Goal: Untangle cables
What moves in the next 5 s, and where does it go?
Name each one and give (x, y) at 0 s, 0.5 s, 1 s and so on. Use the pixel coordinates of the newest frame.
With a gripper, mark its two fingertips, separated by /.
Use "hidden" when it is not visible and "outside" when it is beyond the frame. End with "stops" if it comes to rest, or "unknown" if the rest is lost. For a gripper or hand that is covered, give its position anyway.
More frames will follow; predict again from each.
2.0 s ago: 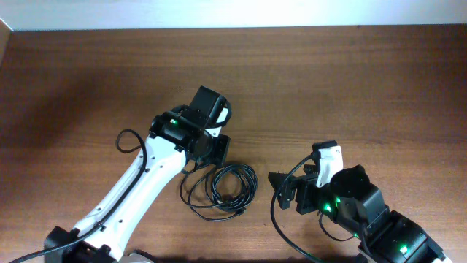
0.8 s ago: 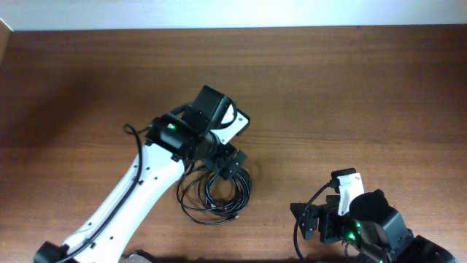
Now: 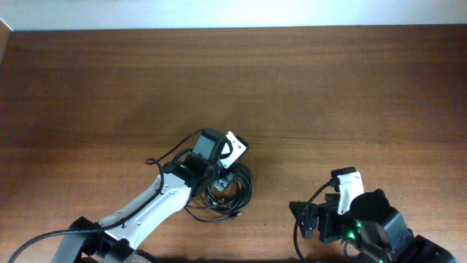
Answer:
medium black cable: (215, 194) (230, 149) (189, 117) (126, 98) (80, 86) (87, 86) stops
long black cable: (220, 192) (226, 172) (271, 156) (344, 145) (321, 153) stops
short coiled black cable: (226, 190) (230, 169) (272, 155) (342, 143) (318, 151) stops
robot's left gripper: (228, 161)/(232, 164) (212, 109)/(212, 109) (160, 75)/(160, 75) outside (31, 102)/(37, 98) (176, 82)/(202, 80) (236, 128)/(271, 125) (234, 137)/(269, 132) (233, 142)/(265, 137) (255, 157)/(287, 156) (253, 153)/(253, 153)
robot's right gripper: (291, 204)/(323, 196) (256, 174)/(280, 167) (245, 158)/(246, 158) (382, 155)/(382, 155) (336, 157)/(339, 158) (351, 132)/(389, 143) (358, 205)/(400, 215) (357, 208)/(395, 226) (362, 231)/(399, 245) stops

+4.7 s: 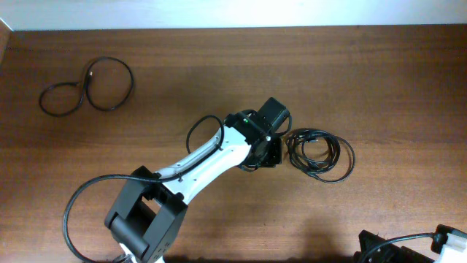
long black cable: (320, 155) (320, 155) (320, 155) (318, 154) (311, 151) (305, 148) (268, 146) (110, 144) (95, 154) (95, 179) (95, 179)
short coiled black cable: (314, 151) (314, 151) (314, 151) (313, 155) (308, 176) (302, 197) (297, 214) stops
robot's left gripper: (266, 159)/(272, 158) (234, 138)/(234, 138) (236, 146)/(271, 145) (292, 152)/(314, 148) (277, 119)/(277, 119) (228, 111)/(228, 111) (168, 24)/(168, 24) (9, 75)/(9, 75) (81, 135)/(99, 101) (105, 107)/(135, 89) (297, 164)/(317, 194)
robot's right gripper: (362, 231)/(399, 245) (362, 231)/(399, 245) (362, 231)/(399, 245) (362, 231)/(399, 245) (363, 231)/(399, 245) (314, 184)/(328, 189) (318, 180)/(334, 189) (315, 189)/(334, 206) (315, 190)/(334, 208) (318, 194)/(340, 210) (356, 195)/(390, 212)

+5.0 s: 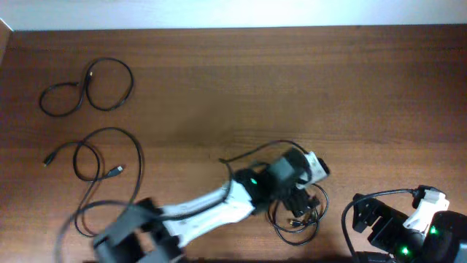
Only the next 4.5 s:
short coiled black cable: (298, 214) (251, 165) (205, 116) (177, 86) stops
robot's left gripper: (297, 164)/(317, 194) (285, 149)/(285, 149) (159, 47)/(159, 47) (131, 67)/(164, 65) (99, 171)/(147, 167) (106, 161)/(152, 160) (126, 160)/(166, 159) stops
robot's right gripper: (356, 195)/(390, 212) (353, 207)/(388, 225) (353, 206)/(388, 223) (356, 198)/(389, 216) (356, 197)/(389, 215) (356, 198)/(389, 216) (356, 198)/(389, 216) (340, 159)/(372, 161) (335, 159)/(371, 156) unknown

